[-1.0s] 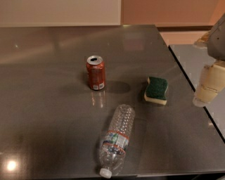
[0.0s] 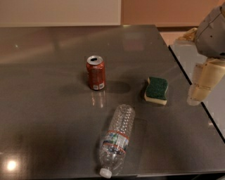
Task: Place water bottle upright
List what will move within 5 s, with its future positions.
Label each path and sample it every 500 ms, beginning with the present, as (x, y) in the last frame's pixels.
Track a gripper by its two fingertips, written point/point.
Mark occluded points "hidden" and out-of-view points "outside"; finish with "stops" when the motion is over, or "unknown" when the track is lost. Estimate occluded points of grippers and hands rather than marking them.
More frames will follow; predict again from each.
clear plastic water bottle: (117, 140) (117, 140) (117, 140) (117, 140) (117, 140) (117, 140) (117, 140) (117, 140) (117, 140) (114, 134) (106, 119)
robot gripper: (174, 43)/(191, 104) (152, 48)/(185, 110) (131, 60)/(180, 121) (114, 81)/(174, 129) (97, 101)/(169, 136) (87, 117)/(160, 141) (84, 127)/(156, 145) (87, 133)/(148, 147) (101, 139)/(131, 147) (101, 135)/(127, 143) (95, 117)/(115, 129)

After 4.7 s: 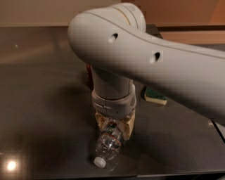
clear plastic water bottle: (113, 130) (103, 113) (100, 99) (103, 90) (109, 86) (110, 90) (111, 97) (113, 104) (114, 109) (114, 112) (114, 114)
robot gripper: (101, 131)/(126, 140) (93, 109)/(110, 123) (92, 91)/(105, 110) (97, 79)/(106, 102) (105, 75)/(110, 100) (110, 77)/(110, 104) (113, 83)/(111, 112) (115, 90)/(113, 118) (115, 94)/(113, 122) (115, 97)/(113, 125) (115, 98)/(113, 126)

